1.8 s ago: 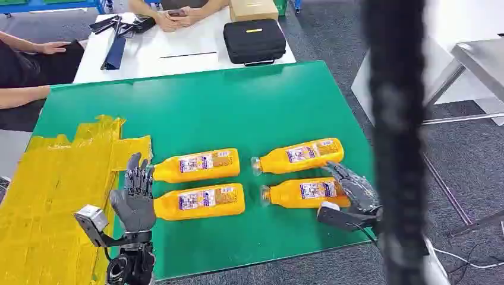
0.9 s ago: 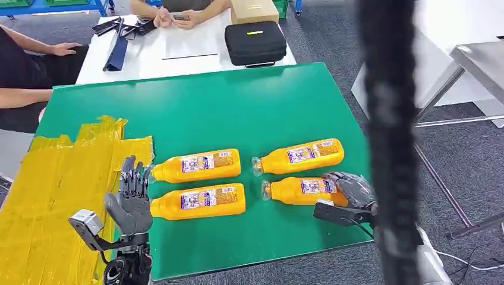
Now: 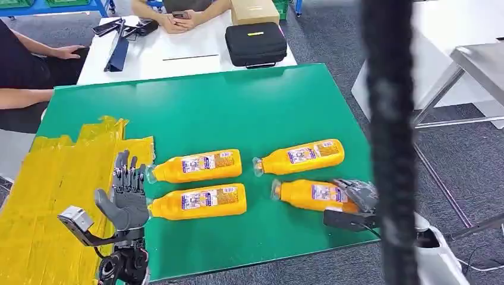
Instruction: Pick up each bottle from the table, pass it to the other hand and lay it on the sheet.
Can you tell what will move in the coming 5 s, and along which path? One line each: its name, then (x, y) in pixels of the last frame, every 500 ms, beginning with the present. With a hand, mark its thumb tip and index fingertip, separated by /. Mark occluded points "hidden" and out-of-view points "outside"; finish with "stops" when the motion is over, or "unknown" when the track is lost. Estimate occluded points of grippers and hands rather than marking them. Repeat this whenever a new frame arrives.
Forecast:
orange detergent bottle: (317, 196) (329, 202) (317, 205) (299, 171) (241, 121) (178, 104) (132, 135) (118, 166) (110, 187) (109, 185) (94, 170)
left robot hand: (99, 191)/(120, 154) (98, 190)/(119, 154) (97, 191)/(118, 154) (93, 191)/(115, 154) (119, 177)/(121, 140) (142, 166)/(125, 132) (150, 166)/(124, 137) (143, 175)/(119, 148) (138, 187)/(116, 159) (142, 186)/(118, 161) (132, 172)/(84, 163)
right robot hand: (337, 212)/(333, 181) (351, 219)/(353, 185) (346, 220)/(342, 192) (325, 204)/(326, 162) (268, 161)/(271, 119) (212, 146)/(216, 104) (175, 172)/(175, 131) (165, 195)/(161, 156) (161, 209)/(151, 172) (161, 208)/(145, 171) (168, 203)/(156, 160)

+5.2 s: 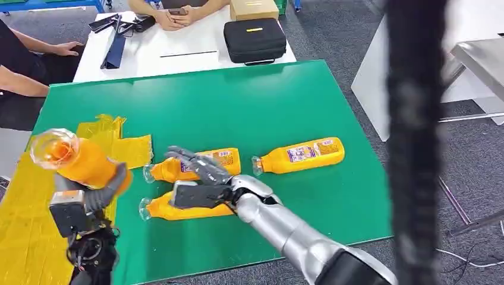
orange detergent bottle: (83, 161) (82, 170) (81, 179) (87, 175) (91, 172) (96, 175) (95, 176) (94, 163) (94, 131) (94, 87) (91, 59)
orange detergent bottle: (196, 202) (195, 202) (194, 202) (191, 202) (193, 199) (196, 202) (195, 192) (190, 172) (181, 138) (161, 143) (143, 162)
left robot hand: (123, 165)/(61, 164) (111, 174)/(71, 162) (98, 183)/(80, 160) (91, 183)/(76, 157) (99, 168)/(85, 150) (89, 172)/(93, 146) (77, 177)/(88, 152) (83, 178)/(90, 152) (118, 173)/(103, 143) (136, 167)/(109, 142) (137, 165)/(116, 132)
right robot hand: (172, 202)/(165, 154) (177, 202)/(166, 158) (181, 203)/(167, 162) (186, 214)/(180, 180) (191, 216)/(190, 186) (197, 217)/(195, 187) (205, 211)/(197, 177) (206, 196)/(197, 159) (196, 167)/(193, 127) (176, 172)/(173, 130) (161, 194)/(157, 154)
human hand (person in black shirt) on the left: (78, 54)/(83, 45) (78, 55)/(83, 46) (77, 57)/(82, 47) (80, 57)/(84, 48) (85, 60)/(90, 51) (85, 62)/(89, 54) (83, 61)/(88, 53) (81, 60)/(86, 51) (80, 58)/(84, 50) stops
human hand (person in black shirt) on the right: outside outside outside outside outside (68, 64)/(72, 72) (79, 118)/(78, 127) (85, 141)/(83, 151) (85, 116)/(86, 127) (83, 85)/(94, 98) (93, 74)/(105, 80)

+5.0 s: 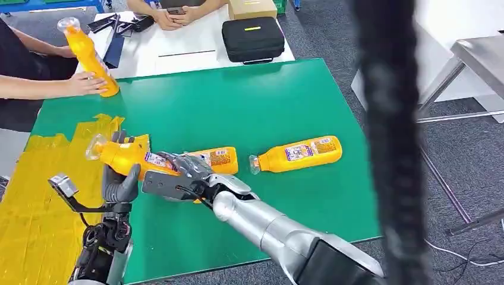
orange detergent bottle: (143, 162) (144, 168) (143, 172) (140, 173) (64, 187) (20, 185) (36, 181) (83, 189) (94, 197) (98, 197) (103, 194)
left robot hand: (137, 165)/(116, 132) (147, 167)/(128, 140) (147, 171)/(133, 146) (144, 172)/(131, 147) (47, 184)/(39, 183) (21, 178)/(2, 179) (64, 176)/(40, 158) (114, 192)/(104, 157) (127, 197)/(123, 162) (134, 194)/(125, 155) (142, 187)/(128, 150)
right robot hand: (161, 194)/(157, 154) (159, 198)/(161, 154) (157, 202)/(159, 157) (156, 203)/(157, 158) (194, 175)/(194, 128) (218, 161)/(218, 114) (220, 158)/(220, 111) (209, 162)/(206, 117) (208, 174)/(201, 130) (217, 189)/(208, 146) (216, 189)/(208, 146)
human hand (person in black shirt) on the left: (79, 56)/(83, 49) (79, 56)/(83, 49) (79, 56)/(83, 49) (44, 58)/(60, 60) (41, 61)/(50, 66) (40, 61)/(47, 68) (40, 61)/(47, 68) (40, 61)/(47, 68) (41, 61)/(48, 69) (41, 62)/(49, 70) (45, 65)/(54, 73)
human hand (person in black shirt) on the right: (93, 74)/(105, 80) (46, 63)/(50, 54) (38, 93)/(44, 97) (35, 98)/(43, 100) (35, 98)/(42, 100) (35, 97)/(43, 99) (36, 96)/(43, 99) (34, 97)/(41, 99) (34, 98)/(41, 100) (34, 98)/(41, 101) (42, 105)/(49, 110)

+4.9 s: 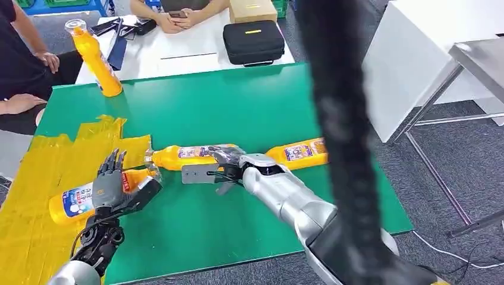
orange detergent bottle: (102, 195) (107, 191) (109, 190) (83, 172) (43, 98) (83, 78) stops
orange detergent bottle: (194, 157) (200, 154) (202, 153) (202, 156) (205, 155) (205, 156) (205, 156) (204, 156) (201, 156) stops
left robot hand: (140, 189)/(125, 151) (147, 180)/(137, 148) (138, 172)/(123, 151) (109, 165)/(92, 135) (72, 187)/(64, 151) (54, 200)/(45, 165) (62, 189)/(55, 154) (68, 182)/(63, 147) (71, 181)/(66, 146) (74, 179)/(69, 144) (75, 178)/(74, 144)
right robot hand: (217, 192)/(208, 149) (213, 177)/(210, 136) (211, 125)/(206, 67) (216, 131)/(213, 81) (288, 133)/(287, 87) (390, 161)/(382, 117) (365, 166)/(359, 123) (345, 170)/(340, 128) (331, 171)/(325, 131) (318, 172)/(309, 133) (316, 173)/(309, 138)
human hand (person in black shirt) on the right: (38, 98)/(46, 102) (60, 136)/(61, 144) (84, 175)/(79, 190) (64, 156)/(55, 176) (24, 88)/(65, 113) (82, 91)/(92, 104) (56, 94)/(57, 106) (41, 95)/(36, 107) (42, 94)/(38, 106) stops

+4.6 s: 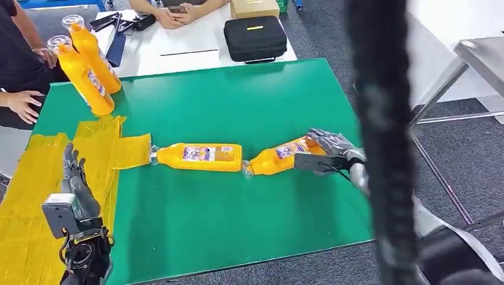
orange detergent bottle: (289, 155) (290, 159) (291, 162) (308, 147) (342, 123) (213, 109) (166, 121) (135, 135) (127, 148) (122, 158) (115, 159)
left robot hand: (75, 179)/(70, 144) (75, 178)/(75, 144) (75, 177)/(79, 144) (68, 179)/(80, 147) (61, 183)/(72, 152) (102, 146)/(96, 118) (120, 146)/(96, 123) (132, 148)/(99, 126) (137, 152)/(108, 127) (139, 155)/(115, 130) (131, 159)/(113, 134)
right robot hand: (315, 172)/(306, 134) (317, 174)/(309, 139) (319, 175)/(312, 144) (334, 165)/(329, 133) (367, 148)/(362, 111) (239, 135)/(239, 98) (202, 147)/(203, 110) (177, 161)/(178, 124) (168, 177)/(169, 140) (163, 187)/(164, 151) (164, 184)/(167, 148)

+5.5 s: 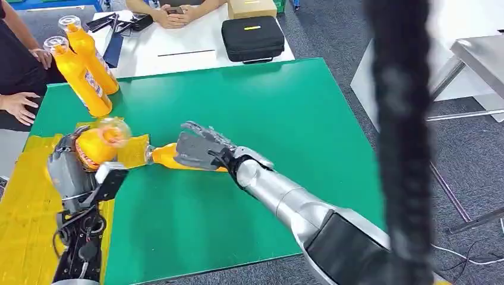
orange detergent bottle: (89, 152) (89, 178) (99, 176) (99, 178) (99, 180) (96, 180) (93, 156) (104, 136) (67, 117) (115, 129) (83, 96)
orange detergent bottle: (193, 157) (193, 157) (195, 152) (195, 152) (195, 152) (195, 152) (195, 153) (217, 154) (217, 154) (217, 156) (217, 161)
left robot hand: (98, 172)/(85, 128) (115, 178)/(94, 153) (118, 183)/(106, 151) (106, 168)/(98, 142) (94, 153)/(90, 133) (95, 150)/(92, 129) (88, 156)/(86, 132) (79, 160)/(77, 135) (74, 159)/(72, 134) stops
right robot hand: (175, 159)/(181, 125) (201, 150)/(188, 117) (201, 150)/(187, 117) (204, 156)/(202, 125) (206, 162)/(217, 133) (213, 166)/(220, 128) (216, 147)/(215, 102) (218, 137)/(211, 89) (218, 150)/(216, 109) (224, 165)/(230, 127) (235, 175)/(238, 141)
human hand (person in black shirt) on the right: (39, 95)/(38, 106) (39, 96)/(37, 107) (41, 97)/(39, 108) (30, 110)/(30, 119) (19, 124)/(20, 131) (52, 152)/(50, 174) (71, 139)/(68, 157) (91, 119)/(89, 133) (51, 105)/(50, 126) (102, 114)/(100, 126) (82, 98)/(87, 109)

